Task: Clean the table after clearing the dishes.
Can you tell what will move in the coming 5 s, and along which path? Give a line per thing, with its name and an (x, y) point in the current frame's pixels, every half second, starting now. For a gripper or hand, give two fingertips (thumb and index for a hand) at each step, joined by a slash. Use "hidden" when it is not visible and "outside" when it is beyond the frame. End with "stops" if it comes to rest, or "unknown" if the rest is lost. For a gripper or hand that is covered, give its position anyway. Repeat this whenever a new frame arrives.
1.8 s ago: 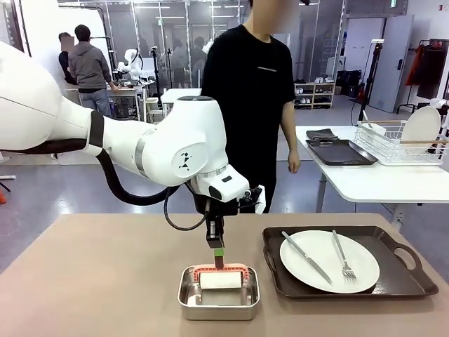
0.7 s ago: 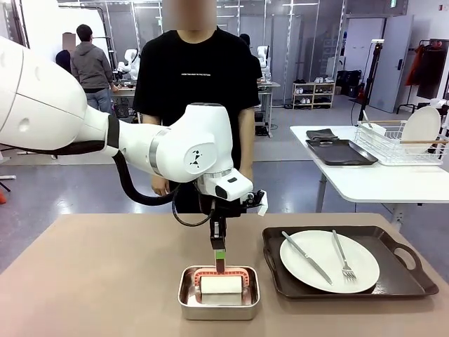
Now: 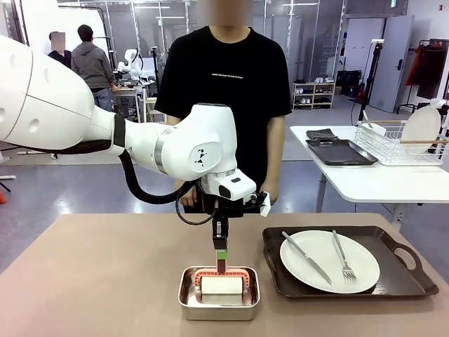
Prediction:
hand on the left: (195, 201)/(192, 206) (190, 203)/(187, 209) (180, 206)/(177, 211) (177, 208)/(174, 213) (181, 208)/(177, 214) stops
hand on the right: (262, 199)/(267, 204) (258, 200)/(262, 205) (253, 203)/(256, 209) (249, 208)/(253, 213) stops
robot's left gripper: (224, 258)/(224, 253) (223, 261)/(224, 251) (221, 263)/(224, 243) (221, 255)/(225, 232) (217, 230)/(220, 207) (217, 234)/(220, 211) (218, 233)/(221, 210) (209, 219)/(208, 198) (126, 161)/(123, 164) outside outside

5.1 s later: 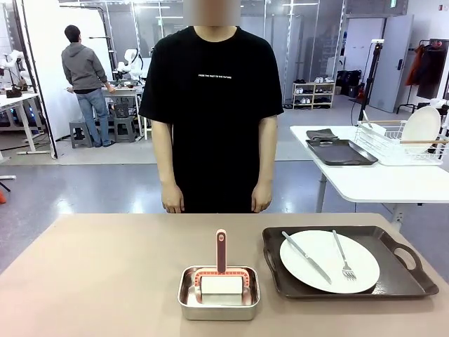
dark brown serving tray: (348, 262) (348, 262) (348, 262) (348, 262) (348, 262) (342, 255) (311, 222) (299, 184) (317, 154) (331, 147) (340, 150)
round white plate: (330, 261) (330, 261) (330, 261) (330, 261) (330, 261) (325, 254) (302, 221) (297, 184) (317, 153) (331, 146) (339, 149)
silver table knife: (307, 258) (307, 258) (307, 258) (307, 258) (307, 258) (303, 252) (286, 221) (288, 187) (314, 157) (332, 149) (340, 152)
silver fork: (344, 256) (344, 256) (344, 256) (344, 256) (344, 256) (338, 249) (310, 214) (299, 178) (315, 150) (328, 143) (336, 147)
hand on the left: (183, 209)/(179, 214) (183, 209)/(179, 214) (184, 209)/(180, 214) (200, 214)/(195, 220) (238, 228)/(233, 235) (265, 234)/(260, 242) (247, 213)/(246, 221) (256, 188)/(255, 195) (299, 163)/(294, 168) (325, 154)/(321, 160) (337, 156)/(332, 162)
hand on the right: (253, 209)/(256, 213) (253, 209)/(256, 213) (253, 209)/(256, 213) (275, 213)/(280, 216) (332, 225)/(341, 224) (367, 227)/(380, 224) (321, 194)/(331, 192) (292, 162)/(298, 159) (292, 140)/(295, 137) (295, 133)/(300, 131) outside

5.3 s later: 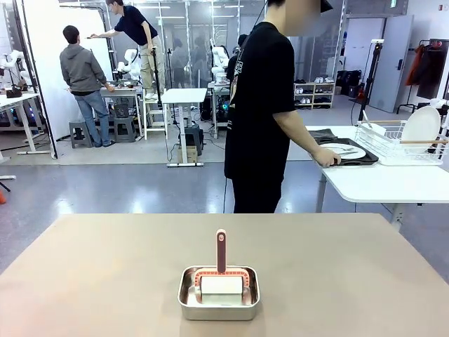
hand on the left: (340, 158)/(333, 164) (322, 165)/(316, 171) (292, 174)/(287, 179) (292, 171)/(288, 176) outside outside (326, 134)/(321, 141) outside outside outside outside
hand on the right: outside outside (298, 137)/(294, 140) outside outside outside outside (333, 134)/(337, 130) outside outside outside
robot's right gripper: outside (390, 177)/(380, 156) (318, 184)/(303, 184) (281, 207)/(266, 218) (282, 207)/(268, 218) (279, 206)/(266, 218) (244, 204)/(241, 225) (223, 210)/(223, 233) (224, 222)/(222, 246) (221, 233)/(218, 257) (221, 238)/(218, 262)

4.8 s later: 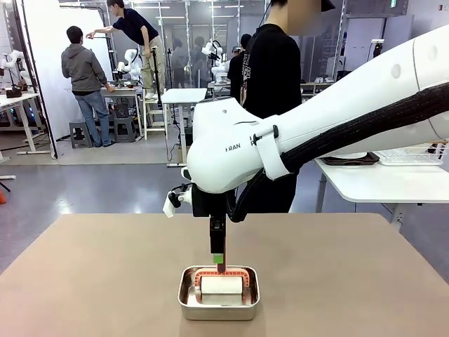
pink lint roller: (222, 269) (222, 269) (222, 269) (222, 269) (222, 269) (222, 269) (227, 249) (232, 230) (250, 222) (276, 227) (288, 227)
silver fork: hidden hidden hidden hidden hidden hidden hidden hidden (354, 105) (366, 118) hidden
dark grey cloth: hidden hidden hidden hidden hidden hidden hidden hidden (336, 135) (332, 134) (326, 131)
hand on the left: outside outside outside outside outside outside outside outside (343, 130)/(341, 141) (339, 129)/(336, 141) (335, 127)/(331, 139)
hand on the right: outside outside (304, 107)/(309, 105) (305, 106)/(310, 105) (307, 106)/(311, 103) (307, 104)/(311, 101) (319, 99)/(322, 96) (331, 94)/(334, 91) (345, 99)/(349, 96) (350, 117)/(355, 115) (334, 134)/(341, 134)
robot's right gripper: (220, 237)/(217, 261) (222, 239)/(220, 262) (223, 245)/(221, 261) (223, 252)/(222, 256) (222, 253)/(222, 256) (223, 254)/(222, 256) (224, 253)/(223, 255) (228, 214)/(226, 219) (255, 196)/(251, 199) (295, 214)/(288, 213) (310, 215)/(304, 212)

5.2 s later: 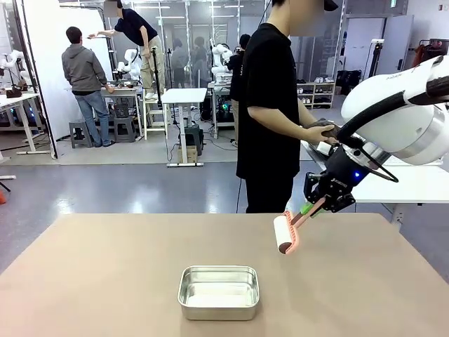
pink lint roller: (293, 227) (293, 228) (287, 231) (282, 236) (284, 239) (289, 242) (297, 245) (315, 245) (336, 244) (360, 242) (383, 240)
silver table knife: hidden hidden hidden (329, 112) (327, 111) (330, 109) (330, 106) (323, 106) (318, 107) (317, 110) (320, 105)
dark grey cloth: (323, 130) (322, 133) (327, 125) (330, 114) (331, 115) (336, 115) (333, 112) (321, 113) (317, 117) (316, 119) (319, 123)
hand on the left: (333, 126)/(330, 139) (333, 129)/(329, 143) (336, 126)/(333, 134) (337, 115)/(332, 122) (335, 114)/(331, 121) (342, 113)/(338, 120) (338, 109)/(335, 118) (326, 109)/(323, 118) (324, 112)/(320, 122) (324, 115)/(320, 123) (327, 119)/(323, 127)
hand on the right: (328, 141)/(335, 141) (323, 141)/(330, 143) (321, 121)/(327, 119) (314, 111)/(319, 109) (311, 111)/(316, 109) (315, 110)/(319, 107) (314, 108)/(319, 105) (309, 107)/(314, 105) (308, 108)/(313, 106) (308, 109)/(314, 107) (313, 105)/(319, 103)
robot's right gripper: (310, 216)/(304, 212) (309, 216)/(303, 213) (304, 220)/(298, 216) (296, 230)/(292, 225) (296, 233)/(291, 228) (300, 236)/(295, 232) (314, 237)/(310, 233) (335, 236)/(330, 232) (354, 235)/(349, 231) (377, 232)/(372, 228) (404, 226)/(397, 224)

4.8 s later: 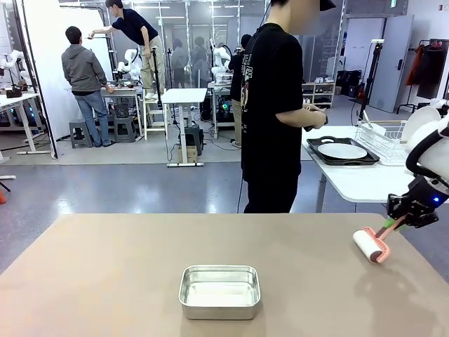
pink lint roller: (377, 241) (393, 238) (399, 232) (403, 212) (399, 207) (399, 208) (399, 208) (399, 208) (398, 207) (374, 193) (295, 151)
round white plate: (342, 151) (342, 151) (342, 151) (342, 151) (342, 151) (343, 150) (342, 144) (335, 131) (333, 126) stops
silver table knife: (318, 110) (324, 99) (341, 99) (359, 110) (367, 122) stops
dark grey cloth: (316, 119) (324, 128) (330, 132) (330, 133) (330, 133) (330, 132) (336, 124) (347, 106) (335, 121) (343, 127) (327, 121)
hand on the left: (325, 116)/(321, 124) (330, 123)/(328, 132) (339, 127)/(334, 137) (339, 125)/(333, 139) (334, 121)/(333, 139) (335, 123)/(333, 137) (341, 121)/(337, 131) (344, 102)/(346, 113) (337, 120)/(340, 127) (340, 125)/(345, 132) (323, 116)/(326, 123)
hand on the right: (309, 108)/(316, 107) (319, 101)/(323, 97) (335, 98)/(338, 92) (352, 108)/(355, 104) (347, 119)/(352, 120) (316, 132)/(321, 134) (314, 133)/(317, 137) (312, 126)/(313, 131) outside outside outside
robot's right gripper: (394, 229)/(387, 226) (412, 224)/(404, 222) (410, 221)/(402, 220) (416, 192)/(408, 192) (408, 191)/(400, 190) (411, 190)/(403, 190) (411, 190)/(403, 190) (411, 190)/(403, 190) (411, 190)/(403, 190) (390, 170)/(383, 170) (281, 140)/(276, 142)

